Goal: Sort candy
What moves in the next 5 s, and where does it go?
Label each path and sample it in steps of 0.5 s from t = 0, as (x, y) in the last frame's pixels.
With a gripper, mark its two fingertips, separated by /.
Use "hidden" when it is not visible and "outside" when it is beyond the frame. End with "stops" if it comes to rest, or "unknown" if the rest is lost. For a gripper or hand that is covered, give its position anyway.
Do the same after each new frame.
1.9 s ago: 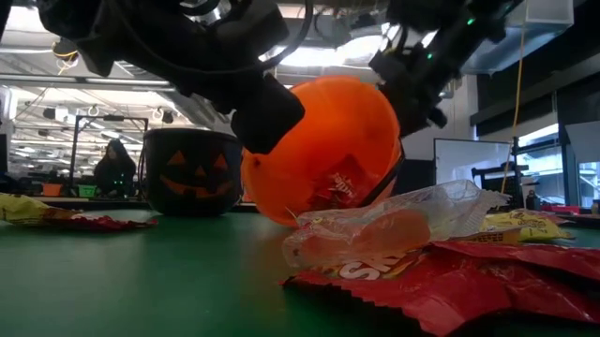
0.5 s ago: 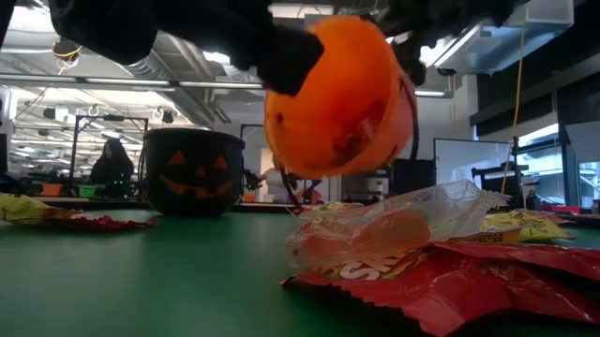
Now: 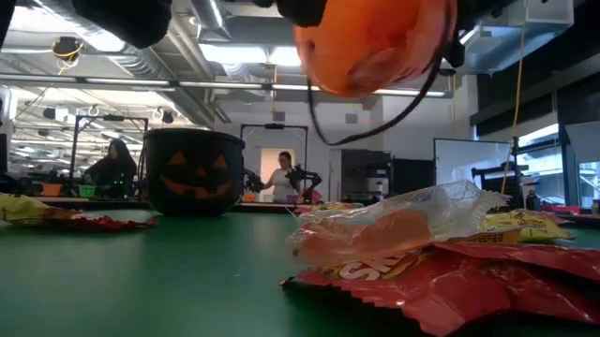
orange pumpkin bucket: (375, 21) (363, 81) (353, 86) (359, 92) (346, 104) (333, 117) (326, 130) (329, 144) (329, 151) (328, 150) (342, 159)
round red wrapped candy: (373, 71) (277, 218) (273, 218) stops
robot's left gripper: outside (329, 40)/(329, 40) (319, 49)/(319, 49) (323, 61)/(323, 61) (343, 61)/(343, 61) (326, 96)/(326, 96) (304, 113)/(304, 113) (315, 111)/(315, 111) (315, 134)/(315, 134) (312, 137)/(312, 137) (309, 133)/(314, 129)
robot's right gripper: (396, 24)/(399, 43) (395, 34)/(399, 52) (396, 35)/(400, 53) (402, 16)/(402, 36) (403, 17)/(403, 37) (409, 6)/(407, 27) (409, 7)/(407, 27) (408, 9)/(407, 28) (409, 11)/(408, 30) (403, 24)/(402, 41) (404, 26)/(404, 43)

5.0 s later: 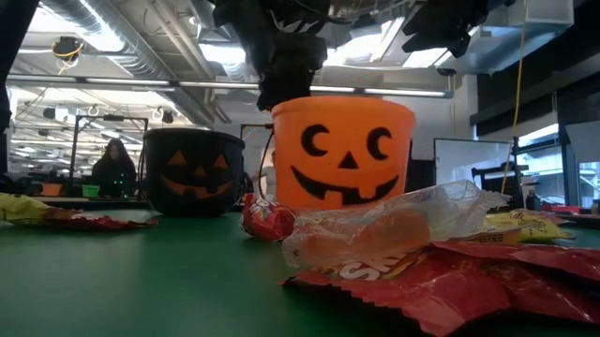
round red wrapped candy: (268, 219) (268, 219) (269, 221) (269, 223) (270, 225) (282, 159) (330, 86) hidden hidden hidden hidden
robot's left gripper: (309, 133)/(314, 129) (309, 64)/(314, 53) (282, 104)/(262, 107) (267, 183)/(243, 197) (273, 230)/(246, 246) (276, 180)/(275, 181) (327, 54)/(326, 54) (338, 97)/(331, 99) (358, 57)/(332, 58) (346, 177)/(303, 196) (336, 228)/(294, 245)
robot's right gripper: (404, 26)/(404, 43) (407, 32)/(406, 47) (411, 48)/(412, 59) (411, 48)/(412, 59) (410, 47)/(411, 58) stops

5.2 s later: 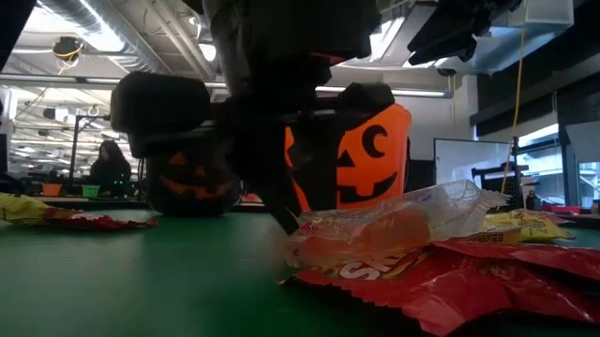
pale green candy in clear wrapper: (315, 222) (315, 222) (315, 222) (315, 222) (315, 222) (315, 222) (315, 222) (316, 222) (319, 223) (319, 223) (305, 184)
robot's left gripper: (328, 232)/(305, 241) (336, 74)/(336, 74) (259, 6)/(259, 6) (206, 113)/(207, 112) (217, 104)/(221, 98) (273, 13)/(264, 3) (285, 161)/(291, 155) (281, 216)/(289, 220) (290, 214)/(296, 221) (292, 220)/(294, 225) (289, 218)/(289, 218)
robot's right gripper: (409, 43)/(410, 56) (409, 43)/(410, 56) (405, 38)/(407, 52) (406, 35)/(407, 50) (406, 35)/(407, 50) (403, 35)/(404, 49) (403, 38)/(405, 51) (397, 50)/(401, 61) (392, 61)/(396, 72) stops

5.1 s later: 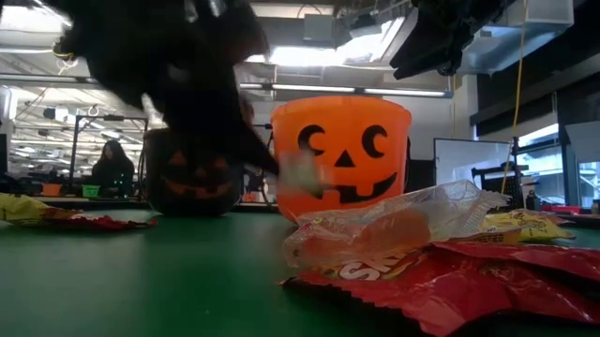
pale green candy in clear wrapper: (302, 174) hidden (210, 39) (200, 80) (189, 124) hidden hidden hidden hidden hidden hidden
robot's left gripper: (284, 176)/(284, 176) outside (193, 20)/(193, 20) (180, 111)/(180, 111) (185, 111)/(187, 111) (191, 104)/(197, 101) (207, 21)/(200, 1) outside stops
robot's right gripper: (391, 59)/(395, 70) (391, 59)/(394, 70) (387, 53)/(391, 65) (386, 51)/(389, 63) (386, 51)/(389, 63) (385, 50)/(389, 63) outside/(372, 17) outside outside/(390, 1) (390, 130)/(357, 152) (392, 233)/(369, 230)

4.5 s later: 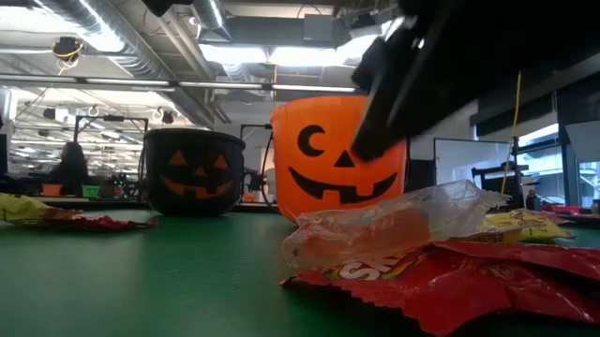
green ring candy in clear wrapper: hidden hidden hidden (284, 67) (264, 34) (247, 7) hidden hidden hidden hidden (213, 61)
orange candy in clear wrapper: (390, 227) (385, 231) (381, 235) stops
robot's left gripper: outside outside outside outside outside outside outside (242, 2)/outside outside outside (207, 57)/(207, 57)
robot's right gripper: (395, 117)/(358, 142) (392, 233)/(368, 230) (360, 143)/(357, 145) (274, 10)/(274, 11) (249, 24)/(249, 24) outside outside outside outside outside outside/(330, 4)

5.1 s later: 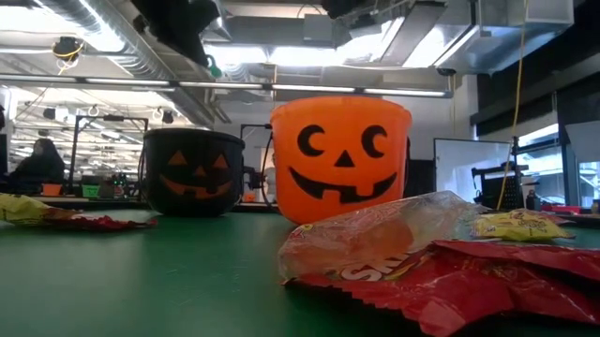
flat red candy packet: (99, 223) (99, 223) (99, 223) (99, 223) (110, 217) (122, 211) (133, 218) stops
robot's left gripper: (206, 63)/(206, 63) (197, 86)/(204, 87) (178, 75)/(174, 63) (126, 147)/(109, 142) (85, 232)/(59, 239) (104, 233)/(93, 238) (138, 189)/(138, 189) (143, 180)/(139, 183) (173, 148)/(163, 153) (147, 173)/(142, 163) (138, 226)/(127, 226)
robot's right gripper: outside/(332, 9) (330, 0)/(335, 8) outside (373, 14)/(374, 15) (367, 8)/(369, 11) (366, 6)/(368, 9) (366, 23)/(368, 25) (364, 22)/(366, 25) outside/(372, 9) outside/(361, 2) outside/(355, 0)

